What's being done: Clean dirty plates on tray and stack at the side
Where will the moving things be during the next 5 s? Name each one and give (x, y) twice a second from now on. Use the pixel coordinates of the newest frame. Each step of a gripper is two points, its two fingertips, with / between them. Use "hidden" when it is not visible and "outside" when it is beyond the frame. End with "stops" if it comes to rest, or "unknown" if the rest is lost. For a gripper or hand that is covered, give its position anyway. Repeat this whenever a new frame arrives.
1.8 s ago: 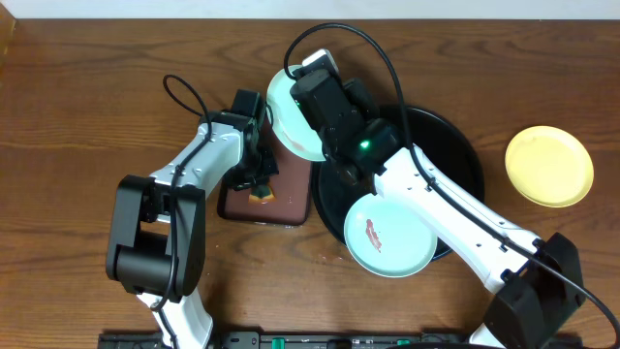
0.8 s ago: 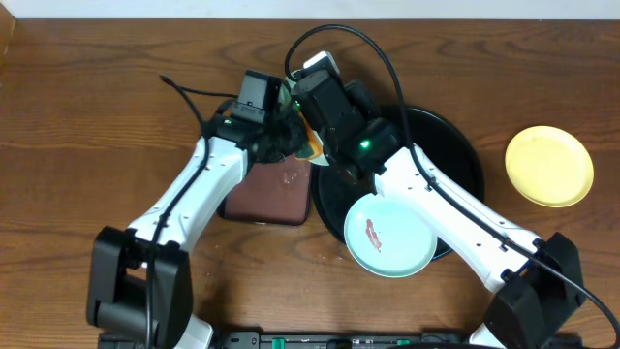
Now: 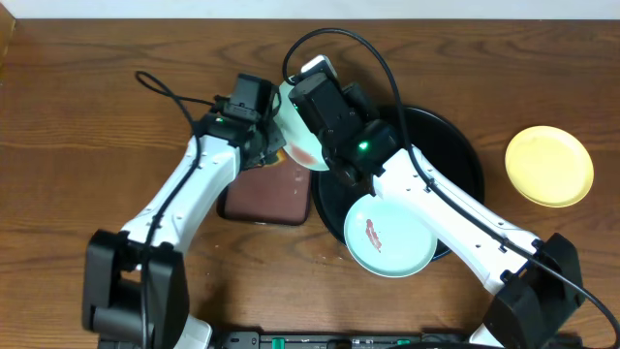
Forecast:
pale green plate: (310, 123) (309, 122) (295, 125) (283, 126) (298, 125) (328, 123) (394, 129) (512, 146) (550, 167) stops
green and orange sponge: (268, 144) (262, 157) (263, 167) (264, 174) hidden hidden (264, 174) stops
robot's left gripper: (263, 144)/(264, 144) (252, 156)/(259, 152) (209, 162)/(244, 142) (157, 183)/(189, 154) (155, 187)/(187, 158) (156, 187)/(188, 158) (163, 183)/(197, 157) (165, 177)/(198, 152) (167, 175)/(200, 150) (177, 173)/(214, 152) (184, 171)/(222, 155)
robot's right gripper: (343, 96)/(343, 96) (343, 96)/(343, 96) (333, 98)/(333, 98) (300, 100)/(300, 100) (299, 100)/(299, 100) (327, 90)/(327, 90) (459, 94)/(459, 94) (599, 167)/(599, 167) (583, 176)/(595, 197) (472, 153)/(490, 163) (423, 219)/(441, 221)

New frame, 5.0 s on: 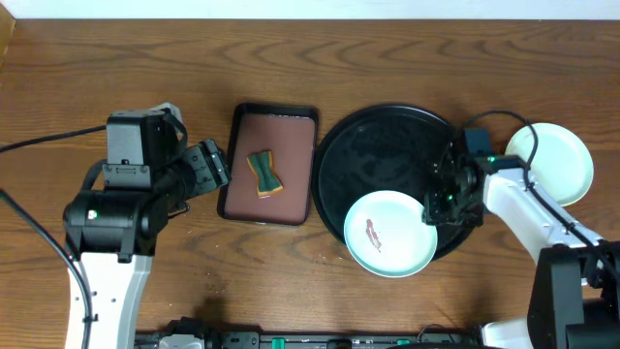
pale green plate: (390, 234) (381, 181) (385, 174) stops
green and orange sponge: (264, 174) (264, 174) (264, 174) (264, 174) (264, 180) (266, 184) (265, 188) (265, 186) (266, 183) (266, 183) hidden
robot's left gripper: (184, 171)/(222, 155) (191, 171)/(229, 155) (232, 173)/(263, 165) (259, 171)/(270, 168) (256, 177)/(269, 174) (256, 188)/(272, 184) (266, 195)/(269, 195) (259, 181)/(266, 179) (267, 181)/(269, 181) (256, 180)/(273, 176) (270, 198)/(273, 197)
robot's right gripper: (423, 219)/(441, 221) (421, 178)/(421, 178) (425, 174)/(425, 174) stops

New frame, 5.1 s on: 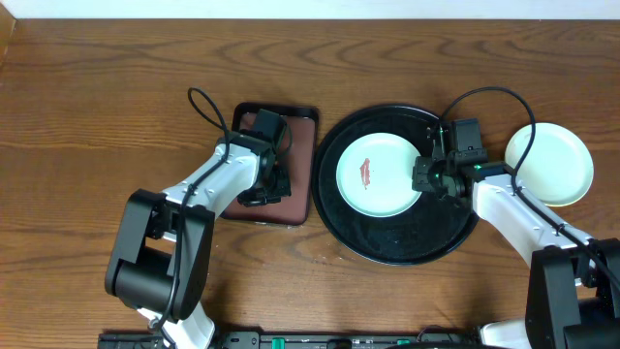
green and orange sponge: hidden (263, 186) (265, 185) (268, 183) (304, 143) (368, 147) (371, 174) (348, 168) (382, 161) (353, 158) (324, 156)
robot's left gripper: (270, 198)/(272, 197) (258, 187)/(276, 183) (261, 189)/(265, 188) (270, 184)/(271, 184) (307, 145)/(308, 144) (368, 152)/(370, 151) (368, 177)/(369, 176) (341, 169)/(343, 169) (380, 161)/(382, 160) (339, 184)/(341, 184) (324, 162)/(325, 162)

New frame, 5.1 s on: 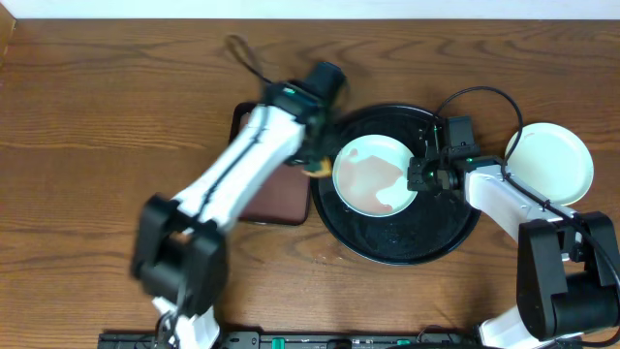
pale green plate: (376, 175) (379, 171) (340, 132) (288, 134) (275, 133) (276, 129) (277, 128) (278, 127) (281, 120) (281, 118) (304, 144)
green and orange sponge: (318, 155) (263, 174) stops
robot's left gripper: (308, 153)/(309, 152) (248, 172)/(268, 167) (204, 157)/(236, 140) (171, 164)/(211, 140) stops
robot's right gripper: (414, 175)/(414, 175) (418, 158)/(418, 158) (381, 116)/(381, 116) (311, 113)/(311, 113) (302, 108)/(302, 108) (302, 109)/(302, 109) (303, 107)/(303, 107) (304, 106)/(304, 106) (308, 102)/(308, 102) (307, 100)/(307, 100) (339, 119)/(339, 119)

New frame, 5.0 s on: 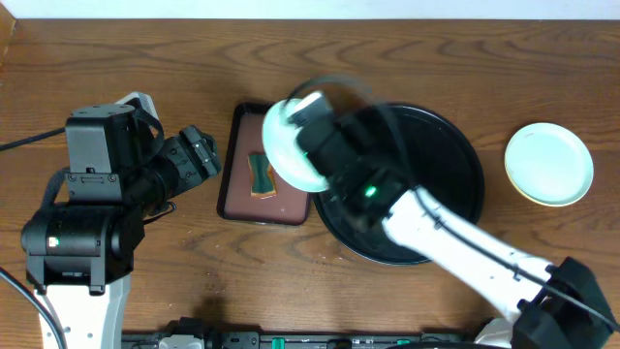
pale green plate: (304, 144) (419, 150) (533, 155) (550, 164) stops
robot's left gripper: (169, 165)/(210, 141) (169, 165)/(210, 141) (169, 165)/(210, 141) (169, 165)/(210, 141) (169, 165)/(210, 141) (169, 165)/(210, 141) (169, 197)/(210, 175) (160, 174)/(203, 164) (175, 190)/(218, 188) (184, 194)/(225, 193) (187, 199)/(228, 198)
robot's right gripper: (339, 119)/(339, 119) (513, 108)/(513, 108) (595, 182)/(595, 182) (566, 118)/(584, 143) (424, 104)/(459, 109) (427, 109)/(473, 116) stops

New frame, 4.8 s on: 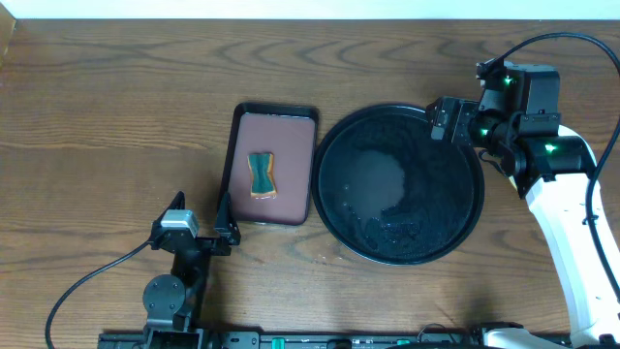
robot's right gripper: (428, 110)/(474, 117) (428, 110)/(474, 117) (428, 110)/(474, 117) (419, 110)/(467, 113) (414, 120)/(467, 113) (445, 132)/(502, 128) (495, 200)/(551, 216) (478, 194)/(530, 206) stops

